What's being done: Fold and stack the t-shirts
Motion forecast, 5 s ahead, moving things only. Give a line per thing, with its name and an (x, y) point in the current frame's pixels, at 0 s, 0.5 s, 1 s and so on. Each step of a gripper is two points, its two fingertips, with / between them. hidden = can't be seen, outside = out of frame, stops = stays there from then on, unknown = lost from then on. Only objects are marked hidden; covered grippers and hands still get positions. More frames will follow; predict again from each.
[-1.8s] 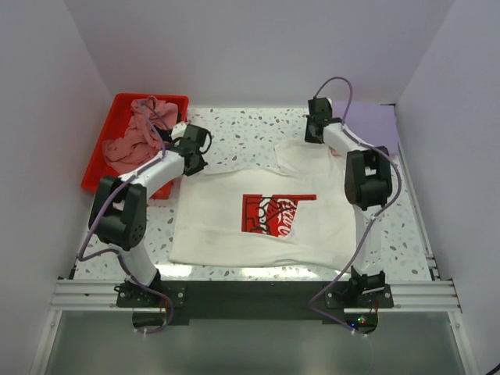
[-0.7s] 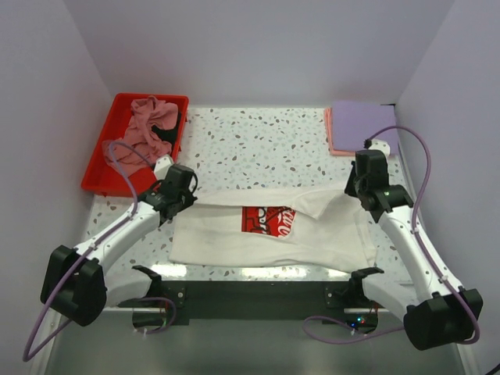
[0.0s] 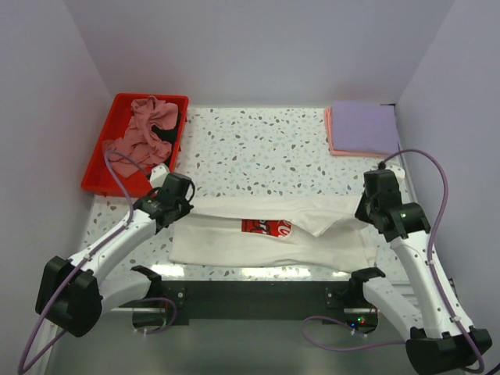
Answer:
white t-shirt with red logo: (273, 231) (273, 231) (273, 231) (273, 231) (267, 225) (256, 215) (246, 205) (254, 201) (264, 197) (273, 193) (273, 193)
robot's left gripper: (184, 207)/(184, 207) (164, 223)/(187, 207) (183, 214)/(206, 203) (191, 220)/(215, 212) (184, 233)/(208, 223) (188, 239)/(212, 229) (208, 248)/(231, 240) (245, 255)/(270, 255) (263, 253)/(288, 260) (243, 239)/(269, 246) (220, 263)/(240, 267)
robot's right gripper: (364, 211)/(365, 211) (350, 217)/(381, 226) (323, 212)/(349, 220) (311, 212)/(336, 221) (283, 191)/(307, 193) (249, 150)/(271, 151) (245, 136)/(266, 139) (247, 131)/(268, 134) (250, 133)/(270, 134) (273, 127)/(299, 127) (300, 192)/(326, 196)

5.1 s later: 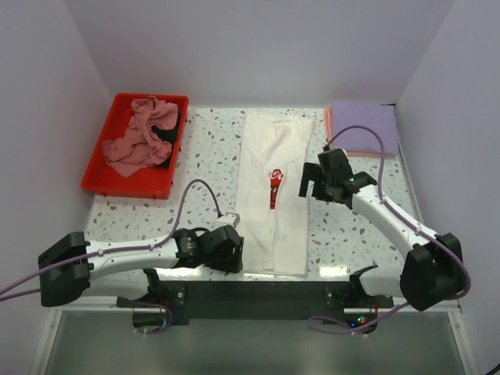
white t-shirt with red logo: (273, 193) (273, 193) (273, 193) (273, 193) (273, 195) (273, 193) (274, 176) (275, 170) (276, 167) stops
robot's left gripper: (226, 264)/(242, 267) (234, 268)/(234, 268) (233, 269)/(233, 269) (234, 269)/(234, 269) (234, 271)/(234, 271) (235, 263)/(235, 263) (238, 219)/(238, 219) (242, 183)/(242, 183) (246, 168)/(246, 168) stops
robot's right gripper: (302, 192)/(328, 196) (300, 207)/(327, 209) (287, 264)/(311, 260) (294, 272)/(306, 270) (302, 275)/(302, 275) (300, 263)/(301, 263) (302, 221)/(302, 221) (300, 194)/(300, 194) (304, 182)/(304, 182) (303, 177)/(303, 177) (299, 172)/(309, 174)

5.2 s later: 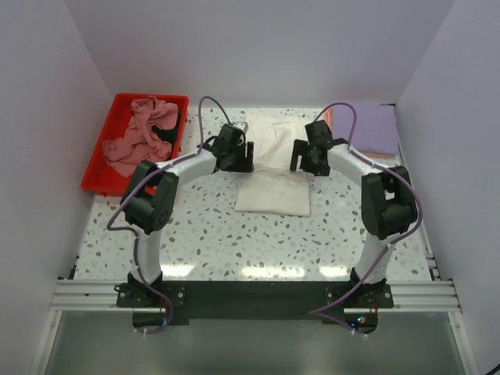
robot's left gripper: (237, 168)/(253, 169) (214, 178)/(238, 177) (197, 208)/(221, 205) (200, 216)/(223, 212) (226, 207)/(242, 206) (236, 212)/(243, 211) (237, 207)/(240, 206) (238, 208)/(238, 208) (238, 207)/(238, 207) (237, 207)/(237, 207) (233, 206)/(233, 206)
robot's right gripper: (293, 170)/(314, 174) (285, 180)/(308, 183) (259, 171)/(281, 172) (268, 152)/(292, 153) (313, 167)/(340, 175) (316, 179)/(343, 187) (315, 184)/(343, 191) (299, 205)/(322, 208) (301, 220)/(314, 221) (303, 219)/(305, 219) (300, 221)/(300, 221)

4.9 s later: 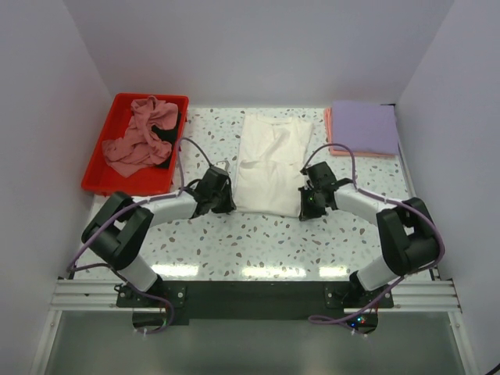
white t-shirt with red logo: (272, 166) (254, 186) (245, 197) (243, 196) (243, 196) (241, 211) (235, 219) (234, 214) (237, 210) (237, 208) (240, 205)
robot's left gripper: (235, 207)/(235, 207) (216, 215)/(216, 215) (205, 224)/(205, 224) (201, 225)/(201, 225) (201, 225)/(201, 225) (186, 217)/(186, 217) (180, 207)/(180, 207) (194, 185)/(194, 185) (211, 170)/(211, 170) (221, 167)/(221, 167) (208, 163)/(232, 158)
robot's right gripper: (300, 218)/(300, 218) (288, 244)/(288, 244) (274, 263)/(279, 260) (258, 266)/(266, 261) (258, 255)/(259, 255) (252, 272)/(252, 272) (248, 271)/(248, 271) (261, 240)/(261, 239) (274, 219)/(274, 219) (277, 213)/(277, 213) (272, 195)/(294, 197)

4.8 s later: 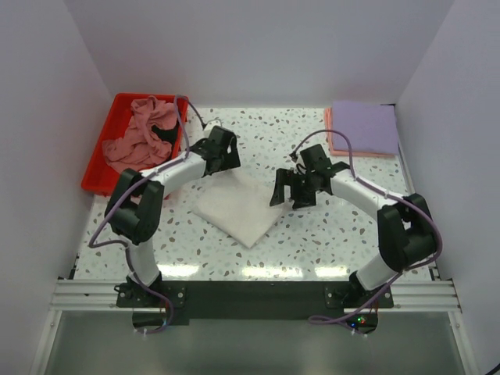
white t-shirt with red logo: (240, 205) (240, 205) (240, 205) (240, 205) (240, 205) (236, 191) (256, 177) (300, 147) (330, 119) (343, 111) (353, 107)
robot's left gripper: (211, 167)/(234, 162) (195, 165)/(221, 158) (172, 202)/(197, 191) (169, 207)/(194, 195) (168, 206)/(193, 194) (168, 206)/(193, 194) (167, 207)/(192, 194) (165, 208)/(190, 195) (163, 199)/(188, 185) stops
robot's right gripper: (271, 204)/(292, 206) (293, 179)/(318, 180) (289, 194)/(312, 197) (260, 219)/(282, 222) (257, 215)/(272, 220) (257, 198)/(260, 198) (274, 166)/(277, 164) (321, 124)/(324, 122) (343, 105)/(345, 104) (351, 100)/(354, 99) (375, 84)/(379, 82)

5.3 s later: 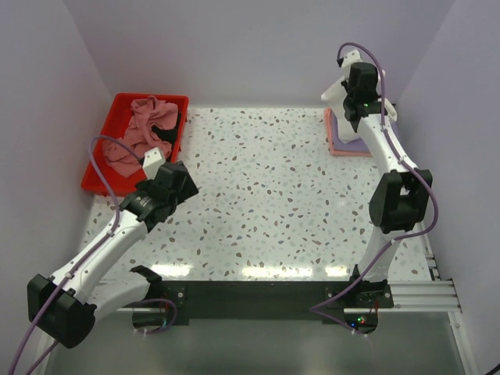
white t-shirt with red logo: (359, 105) (352, 104) (343, 103) (335, 106) (344, 115) (359, 119) (364, 125) stops
robot's right gripper: (369, 92)/(373, 90) (359, 94)/(363, 93) (352, 92)/(355, 91) (347, 93)/(350, 92) (361, 100)/(364, 99) (382, 107)/(385, 106) (371, 108)/(395, 106) (358, 109)/(385, 107) (331, 113)/(358, 110) (340, 121)/(365, 119) (333, 130)/(357, 126)

